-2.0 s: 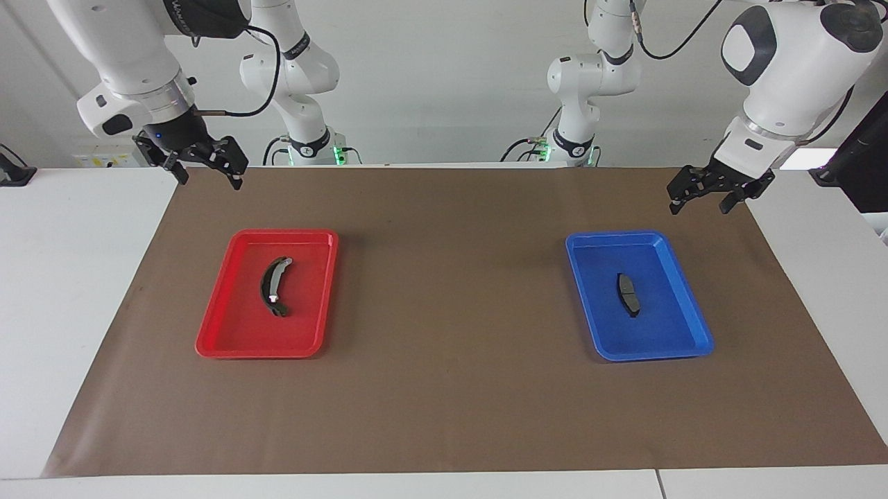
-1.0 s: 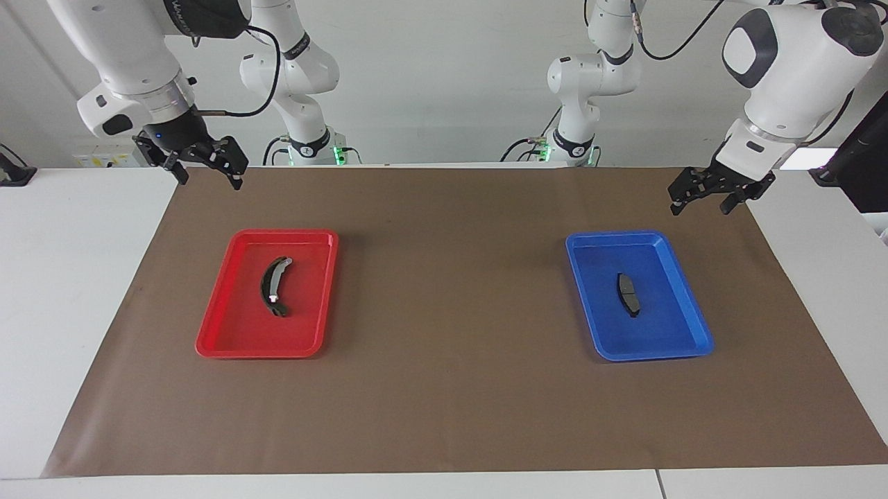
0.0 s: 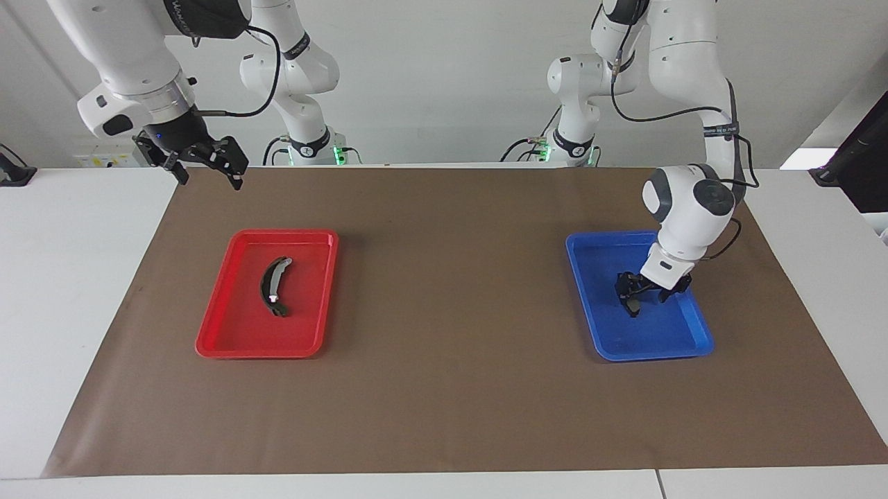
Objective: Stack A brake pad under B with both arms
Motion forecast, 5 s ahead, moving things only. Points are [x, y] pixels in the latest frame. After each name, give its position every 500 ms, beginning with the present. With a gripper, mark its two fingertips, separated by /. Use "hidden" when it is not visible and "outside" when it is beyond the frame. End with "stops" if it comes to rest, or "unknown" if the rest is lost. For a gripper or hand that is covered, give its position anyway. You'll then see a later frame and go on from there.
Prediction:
flat dark brake pad: [629, 294] [630, 294] [622, 289] [523, 292] [464, 302] [455, 305] stops
curved black and silver brake shoe: [275, 286] [275, 286] [275, 286] [275, 286] [275, 286] [278, 286] [280, 281] [313, 276] [384, 279] [438, 292] [445, 298]
robot's left gripper: [625, 301]/[661, 299] [624, 295]/[642, 294] [616, 287]/[631, 286] [512, 289]/[527, 288] [452, 302]/[467, 302] [471, 292]/[509, 290] [583, 256]/[623, 252] [677, 217]/[720, 214] [698, 190]/[744, 187] [688, 194]/[734, 192] [692, 194]/[738, 192]
robot's right gripper: [186, 180]/[235, 185] [199, 201]/[247, 204] [228, 246]/[270, 247] [249, 279]/[287, 281] [257, 293]/[294, 292] [265, 293]/[289, 292] [269, 290]/[286, 289] [298, 282]/[316, 280] [384, 282]/[402, 283] [425, 298]/[442, 299] [436, 302]/[453, 303]

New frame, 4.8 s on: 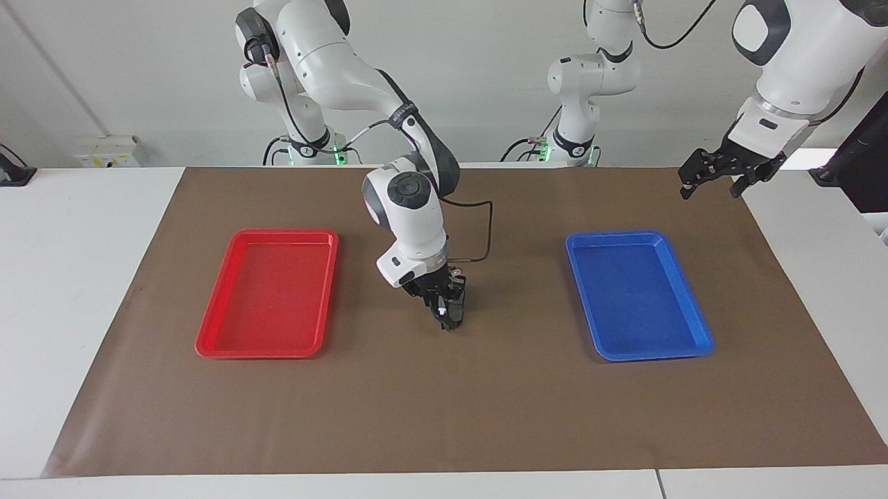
robot's right gripper: [428, 305]/[445, 306] [438, 302]/[455, 303] [436, 304]/[453, 305] [435, 305]/[451, 306] [436, 307]/[453, 308] [429, 305]/[462, 306] [370, 305]/[412, 310] [267, 271]/[312, 280] [221, 208]/[266, 219] [180, 181]/[227, 188] [184, 182]/[233, 187]

